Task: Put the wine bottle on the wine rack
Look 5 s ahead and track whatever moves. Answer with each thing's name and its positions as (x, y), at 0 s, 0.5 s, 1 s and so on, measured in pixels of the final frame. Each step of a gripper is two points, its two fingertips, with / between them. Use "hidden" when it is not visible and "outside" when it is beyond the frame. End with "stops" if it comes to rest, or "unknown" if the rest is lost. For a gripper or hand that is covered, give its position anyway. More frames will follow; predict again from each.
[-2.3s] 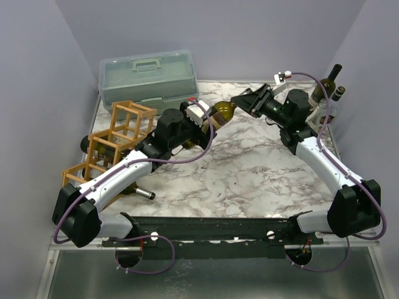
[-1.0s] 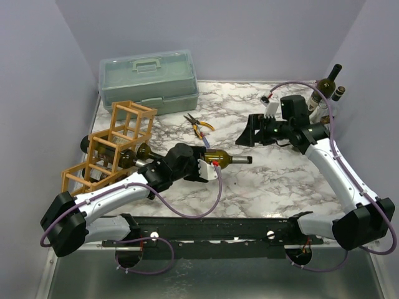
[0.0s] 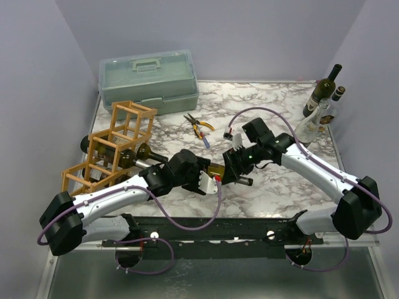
green wine bottle with silver cap: (211, 170) (212, 168) (212, 168) (212, 157) (192, 150) (181, 141) (174, 139) (164, 134) (153, 128) (147, 125) (141, 123)
robot's left gripper: (202, 159)/(199, 177) (202, 156)/(200, 174) (202, 154)/(201, 175) (200, 130)/(211, 154) (142, 99)/(171, 110) (133, 98)/(162, 104) (131, 98)/(160, 103) (130, 98)/(159, 103) (127, 98)/(156, 102) stops
robot's right gripper: (223, 182)/(231, 176) (223, 187)/(229, 180) (227, 186)/(230, 183) (228, 178)/(232, 176) (209, 169)/(212, 167) (195, 158)/(198, 156) (188, 157)/(191, 155) (179, 150)/(182, 148) (169, 143)/(172, 141) (162, 141)/(165, 139) (156, 140)/(160, 138)

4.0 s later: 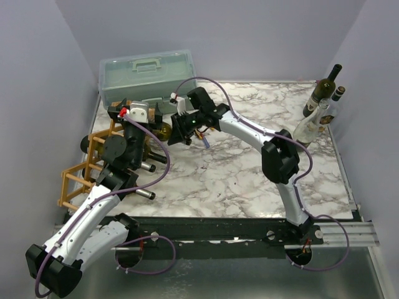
green wine bottle with silver cap: (153, 128) (147, 125) (141, 123) (136, 121) (135, 121) (135, 121) (134, 121) (132, 119) stops
robot's right gripper: (169, 143)/(172, 141) (162, 141)/(165, 139) (156, 140)/(160, 138) (152, 138)/(158, 134) (149, 137)/(159, 133) (147, 130)/(159, 127) (142, 120)/(154, 119) (140, 117)/(150, 117) (143, 113)/(155, 112) (171, 102)/(188, 98) (254, 80)/(273, 83)

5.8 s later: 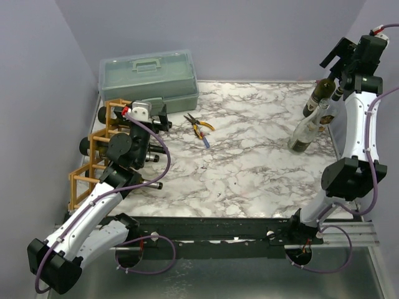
green wine bottle with black cap: (321, 92) (321, 92) (321, 92) (320, 92) (313, 90) (285, 87) (241, 108) (218, 134) (215, 133) (208, 135) (211, 159)
robot's left gripper: (136, 100)/(164, 104) (138, 100)/(165, 104) (139, 100)/(167, 105) (139, 100)/(167, 105) (139, 100)/(167, 105) (140, 101)/(168, 105) (165, 102)/(189, 111) (203, 122)/(219, 139) (202, 125)/(218, 142) (199, 129)/(210, 145) (202, 148)/(204, 166)
robot's right gripper: (326, 61)/(346, 74) (329, 61)/(346, 72) (331, 64)/(346, 73) (331, 70)/(339, 74) (331, 68)/(337, 72) (316, 56)/(321, 60) (256, 86)/(260, 90) (240, 106)/(243, 110) (238, 109)/(240, 112) (234, 112)/(240, 119) (236, 132)/(249, 131)

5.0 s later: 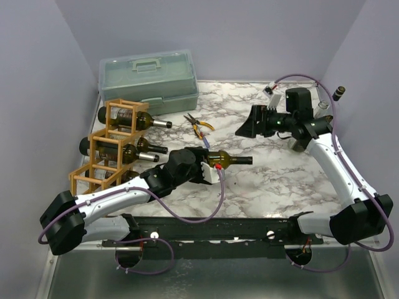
green wine bottle with black cap: (211, 159) (207, 164) (209, 170) (209, 169) (209, 167) (202, 169) (185, 177) (169, 185) (155, 194) (144, 198) (135, 197)
robot's left gripper: (202, 148)/(205, 166) (204, 152)/(203, 170) (205, 157)/(203, 175) (205, 161)/(201, 178) (206, 156)/(204, 178) (209, 151)/(209, 175) (178, 99)/(204, 122) (130, 103)/(162, 113) (131, 109)/(163, 118) (134, 111)/(165, 121) (133, 111)/(164, 121)
robot's right gripper: (236, 133)/(249, 132) (224, 175)/(232, 173) (222, 184)/(227, 180) (225, 187)/(227, 186) (223, 182)/(226, 180) (229, 175)/(233, 174) (226, 166)/(229, 165) (203, 187)/(205, 184) (181, 205)/(183, 202) (172, 207)/(174, 204) (164, 207)/(166, 205)

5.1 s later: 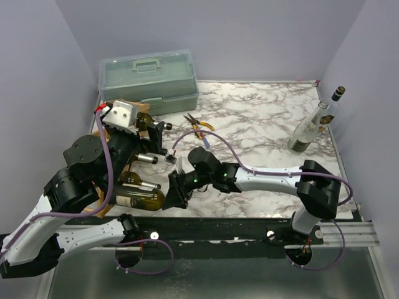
green wine bottle with black cap: (134, 197) (122, 194) (111, 192) (104, 191) stops
clear glass bottle: (309, 128) (309, 128) (309, 128) (309, 128) (309, 128) (309, 128) (309, 128) (309, 128) (309, 128) (309, 128) (288, 132)
robot's left gripper: (132, 111)/(164, 121) (130, 112)/(162, 122) (131, 112)/(163, 122) (131, 111)/(163, 122) (131, 111)/(163, 122) (137, 110)/(168, 122) (142, 103)/(174, 115) (170, 96)/(195, 109) (164, 100)/(190, 111) (167, 102)/(192, 113) (170, 103)/(194, 114)
robot's right gripper: (163, 207)/(165, 205) (150, 206)/(152, 203) (138, 201)/(141, 199) (131, 199)/(134, 197) (127, 200)/(131, 197) (128, 193)/(136, 184) (193, 147)/(208, 141) (254, 115)/(275, 119) (291, 89)/(316, 99) (318, 93)/(342, 105) (316, 108)/(323, 112)

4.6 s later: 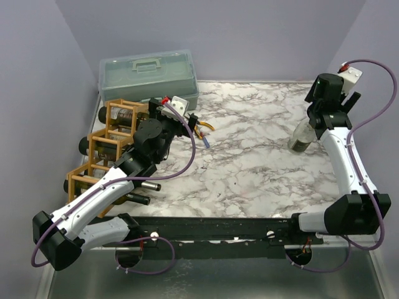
clear glass bottle: (309, 128) (280, 134) (252, 141) (230, 146) (223, 149) (217, 152) (212, 155) (209, 160) (207, 163) (208, 162) (212, 156)
robot's left gripper: (168, 102)/(193, 113) (172, 103)/(196, 115) (197, 115)/(215, 132) (215, 127)/(230, 144) (222, 139)/(235, 156) (216, 135)/(227, 153) (202, 143)/(207, 162) (204, 151)/(203, 170) (204, 150)/(203, 169) (204, 151)/(202, 173) (208, 134)/(216, 159)
robot's right gripper: (320, 95)/(342, 107) (313, 107)/(320, 111) (266, 118)/(271, 121) (246, 119)/(250, 121) (245, 118)/(248, 121) (243, 118)/(248, 122) (244, 124)/(258, 126) (228, 159)/(240, 154) (221, 179)/(228, 176) (220, 181)/(224, 179) (223, 177)/(230, 175)

